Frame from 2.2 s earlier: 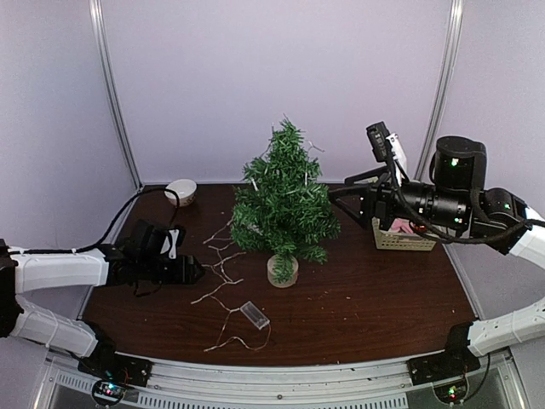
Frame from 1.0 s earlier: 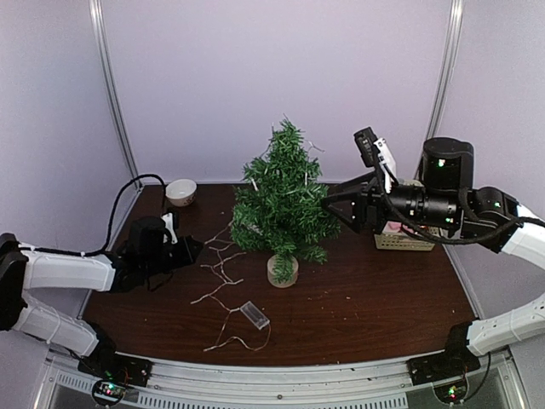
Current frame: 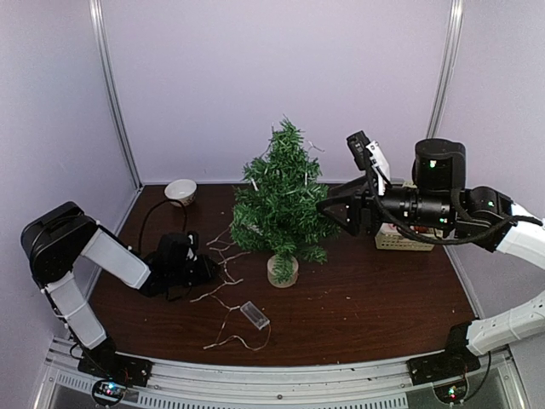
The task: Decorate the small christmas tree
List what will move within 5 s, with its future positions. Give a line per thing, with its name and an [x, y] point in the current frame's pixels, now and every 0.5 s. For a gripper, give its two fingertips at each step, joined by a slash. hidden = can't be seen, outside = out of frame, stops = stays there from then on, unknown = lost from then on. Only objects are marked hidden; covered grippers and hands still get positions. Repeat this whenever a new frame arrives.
string lights with clear battery box: [238, 273] [230, 268] [210, 257] [234, 257] [234, 256] [236, 256] [237, 256] [243, 236] [244, 233] stops
robot's left gripper: [217, 268]/[219, 267] [198, 244]/[198, 244] [167, 206]/[167, 206] [215, 204]/[215, 204] [219, 195]/[219, 195] [221, 194]/[221, 194] [211, 189]/[222, 191] [131, 194]/[152, 199] [190, 237]/[211, 258] [229, 259]/[239, 281] [247, 253]/[254, 271]
robot's right gripper: [317, 207]/[332, 193] [308, 208]/[321, 195] [269, 209]/[280, 193] [228, 217]/[240, 201] [217, 226]/[229, 212] [215, 216]/[219, 211] [215, 216]/[215, 215] [229, 194]/[229, 193] [231, 182]/[231, 181] [230, 188]/[231, 187] [235, 184]/[235, 183]

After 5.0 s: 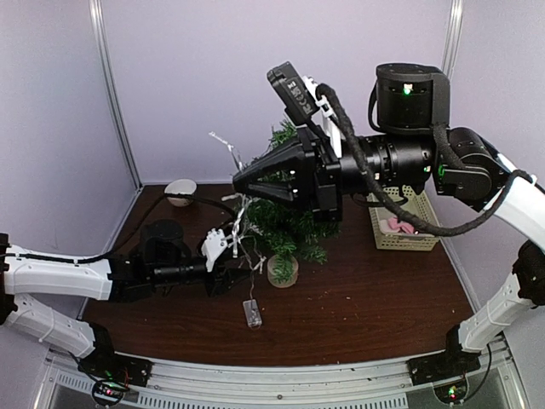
string lights with clear battery box: [246, 230] [247, 230] [256, 203] [275, 164] [324, 172] [374, 180] [378, 206] [384, 200] [382, 193] [354, 209] [313, 228]
robot's left gripper: [246, 253]/[254, 271] [247, 247]/[252, 258] [222, 239]/[222, 239] [199, 105]/[199, 105] [261, 80]/[261, 80] [315, 108]/[315, 108] [321, 115]/[326, 121] [295, 103]/[309, 117] [256, 88]/[279, 103] [235, 123]/[251, 147] [243, 177]/[250, 210]
robot's right gripper: [235, 184]/[235, 183] [235, 185]/[235, 185] [252, 163]/[252, 163] [305, 96]/[305, 95] [377, 85]/[378, 84] [423, 116]/[424, 116] [413, 135]/[413, 134] [439, 114]/[439, 114] [418, 108]/[418, 108] [376, 148]/[375, 147] [300, 178]/[300, 178]

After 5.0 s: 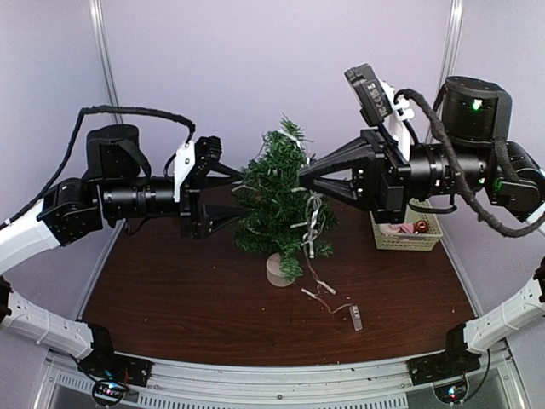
string lights with clear battery box: [313, 228] [276, 233] [263, 233] [255, 234] [236, 230] [228, 220] [219, 211] [216, 205] [211, 200] [200, 200] [196, 199]
robot's left gripper: [243, 177]/[250, 210] [233, 233]/[233, 264] [241, 229]/[245, 262] [231, 239]/[231, 240] [203, 226]/[203, 226] [198, 195]/[199, 195] [192, 184]/[192, 184] [191, 180]/[191, 181] [184, 177]/[184, 177] [156, 172]/[157, 172] [150, 172]/[150, 172]
robot's right gripper: [300, 178]/[300, 178] [244, 175]/[244, 174] [215, 169]/[215, 169] [206, 170]/[207, 170] [198, 178]/[208, 164] [247, 194]/[263, 166] [273, 276]/[283, 254] [236, 306]/[248, 281] [212, 301]/[227, 278] [218, 294]/[221, 289] [215, 299]/[222, 288]

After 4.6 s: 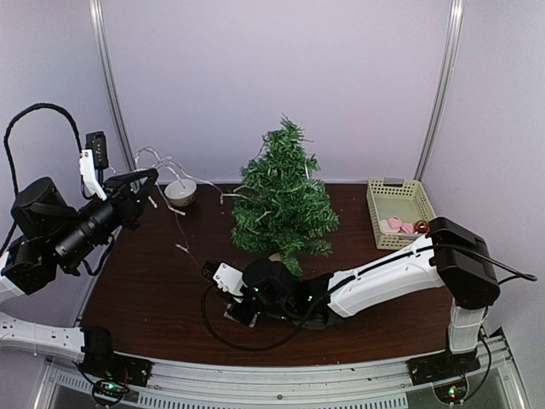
string lights with clear battery box: [198, 199] [195, 199] [192, 202] [192, 214] [211, 222] [241, 222] [254, 224] [250, 231] [249, 228] [260, 217] [270, 187]
robot's left gripper: [155, 172]/[155, 172] [150, 173]/[150, 173] [146, 175]/[146, 175] [158, 192]/[158, 192] [147, 209]/[147, 209] [165, 212]/[166, 212] [197, 221]/[197, 221] [199, 242]/[199, 242] [183, 216]/[183, 216] [191, 249]/[191, 249] [178, 203]/[178, 203]
robot's right gripper: [219, 293]/[220, 291] [213, 298]/[220, 285] [202, 293]/[204, 289] [214, 294]/[215, 294] [233, 287]/[233, 286] [294, 230]/[295, 229] [316, 203]/[317, 202] [320, 198]/[320, 197] [321, 195]/[321, 194] [337, 170]/[338, 169] [350, 131]/[350, 130]

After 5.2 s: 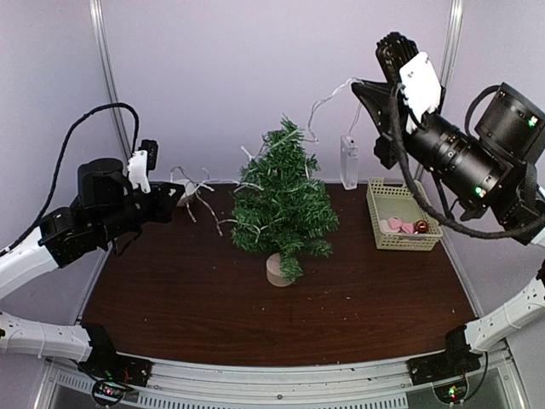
string lights with clear battery box: [274, 166] [261, 134] [253, 142] [265, 148] [280, 154] [297, 159] [310, 164] [327, 170] [336, 186] [340, 202] [335, 216]
robot's left gripper: [182, 188]/[182, 188] [173, 180]/[173, 180] [185, 182]/[186, 182] [200, 186]/[200, 185] [227, 180]/[227, 180] [235, 182]/[244, 175] [217, 171]/[233, 159] [209, 168]/[225, 159] [208, 173]/[225, 167] [210, 171]/[229, 170] [209, 155]/[230, 161]
robot's right gripper: [353, 86]/[354, 85] [345, 13]/[346, 13] [321, 23]/[322, 23] [329, 53]/[329, 52] [348, 67]/[348, 67] [392, 59]/[393, 59] [410, 77]/[410, 77] [442, 95]/[443, 95] [450, 139]/[451, 139] [443, 182]/[444, 182] [420, 209]/[420, 209]

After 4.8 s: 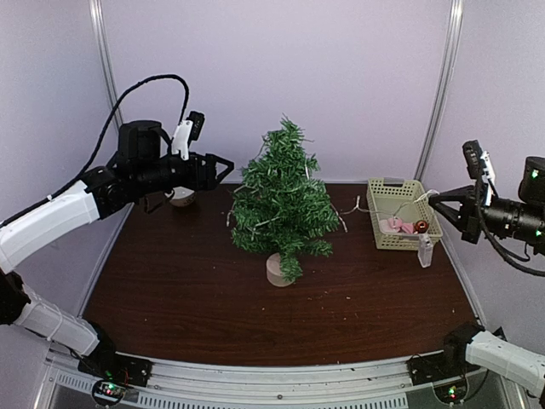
string lights with clear battery box: [338, 211] [329, 227] [314, 229] [297, 228] [292, 230] [294, 232] [296, 233] [296, 239] [296, 245] stops
robot's left gripper: [211, 162]/[232, 166] [210, 154]/[231, 162] [227, 164]/[242, 185] [288, 247]/[290, 282] [319, 284]/[323, 316] [317, 261]/[326, 286] [327, 254]/[337, 276] [339, 256]/[339, 256] [334, 309]/[334, 309] [314, 336]/[314, 336] [322, 325]/[322, 325]
robot's right gripper: [428, 200]/[428, 200] [396, 236]/[396, 235] [355, 248]/[355, 247] [331, 240]/[331, 240] [315, 238]/[316, 237] [321, 236]/[321, 236] [322, 239]/[322, 238] [325, 238]/[325, 237] [359, 228]/[367, 203] [321, 232]/[334, 217] [349, 206]/[366, 200]

